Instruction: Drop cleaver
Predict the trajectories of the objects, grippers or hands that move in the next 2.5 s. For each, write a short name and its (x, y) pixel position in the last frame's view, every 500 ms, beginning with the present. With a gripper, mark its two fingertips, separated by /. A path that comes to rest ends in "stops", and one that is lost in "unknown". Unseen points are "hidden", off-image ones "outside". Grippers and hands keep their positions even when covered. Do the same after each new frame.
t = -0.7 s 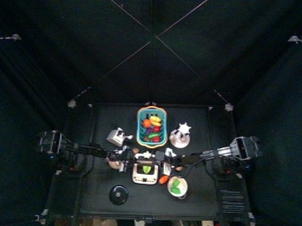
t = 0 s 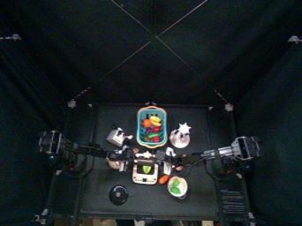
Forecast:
toy cleaver: (148, 161) (154, 159) (162, 156) (174, 154) stops
left gripper: (143, 165)/(143, 157) (140, 165)/(140, 156) (137, 165)/(138, 154) stops
right gripper: (149, 162)/(149, 160) (158, 160)/(158, 158) (168, 158)/(169, 156) (177, 156)/(178, 154) (178, 153)/(179, 150) (178, 156)/(182, 149)

